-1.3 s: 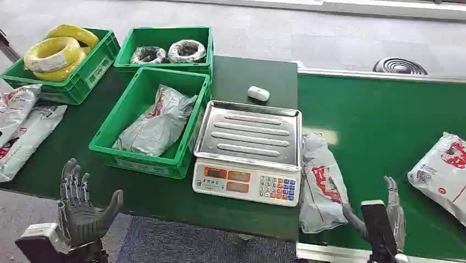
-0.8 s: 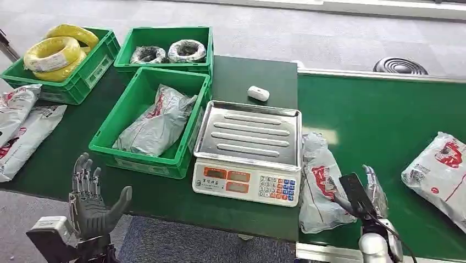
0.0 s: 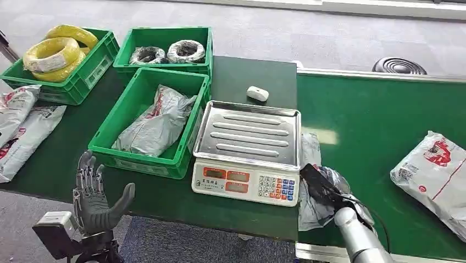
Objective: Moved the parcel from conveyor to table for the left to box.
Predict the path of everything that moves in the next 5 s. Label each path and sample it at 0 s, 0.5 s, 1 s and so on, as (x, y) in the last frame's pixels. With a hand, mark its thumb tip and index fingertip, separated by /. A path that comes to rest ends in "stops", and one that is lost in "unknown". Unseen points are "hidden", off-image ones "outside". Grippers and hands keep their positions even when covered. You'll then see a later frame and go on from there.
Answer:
small grey plastic parcel with red print: (321, 184) (332, 152) (342, 121) (353, 89) (282, 118) (239, 139) (248, 143) (259, 143) (260, 145) (262, 151) (262, 152)
large white plastic parcel with red logo: (438, 182) (436, 183) (433, 185) (431, 186) (427, 186) (423, 187) (419, 189) (416, 190) (412, 191) (408, 191) (404, 191)
left robot hand: (132, 185)/(101, 166) (133, 173)/(98, 149) (133, 162)/(95, 133) (134, 150)/(92, 117) (141, 125)/(104, 97) (153, 112)/(118, 87) (179, 119)/(151, 84) (219, 132)/(208, 92) (256, 146)/(261, 125) (261, 154)/(263, 144) (264, 159)/(265, 141)
right robot hand: (309, 185)/(320, 167) (327, 158)/(342, 141) (346, 132)/(364, 114) (365, 106)/(386, 88) (294, 122)/(305, 102) (252, 135)/(258, 111) (266, 139)/(284, 107) (306, 140)/(340, 107) (341, 147)/(385, 120) (344, 150)/(390, 123) (346, 154)/(395, 129)

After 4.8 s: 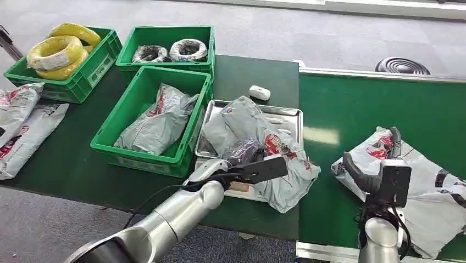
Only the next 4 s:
small grey plastic parcel with red print: (262, 152) (263, 151) (264, 151) (262, 152) (261, 153) (253, 135) (244, 117) (154, 74) (110, 99)
large white plastic parcel with red logo: (406, 191) (401, 190) (397, 189) (392, 187) (386, 185) (380, 183) (373, 181) stops
left robot hand: (261, 155)/(261, 146) (268, 163)/(270, 134) (275, 170)/(279, 123) (274, 169)/(280, 131) (272, 168)/(280, 141) (257, 144)/(259, 123) (240, 118)/(236, 102) (158, 82)/(144, 64) (127, 89)/(109, 64)
right robot hand: (346, 153)/(394, 128) (347, 155)/(396, 130) (347, 156)/(397, 131) (347, 157)/(398, 132) (347, 158)/(398, 133) (348, 158)/(400, 134) (349, 158)/(401, 135) (350, 162)/(401, 140) (346, 165)/(396, 144)

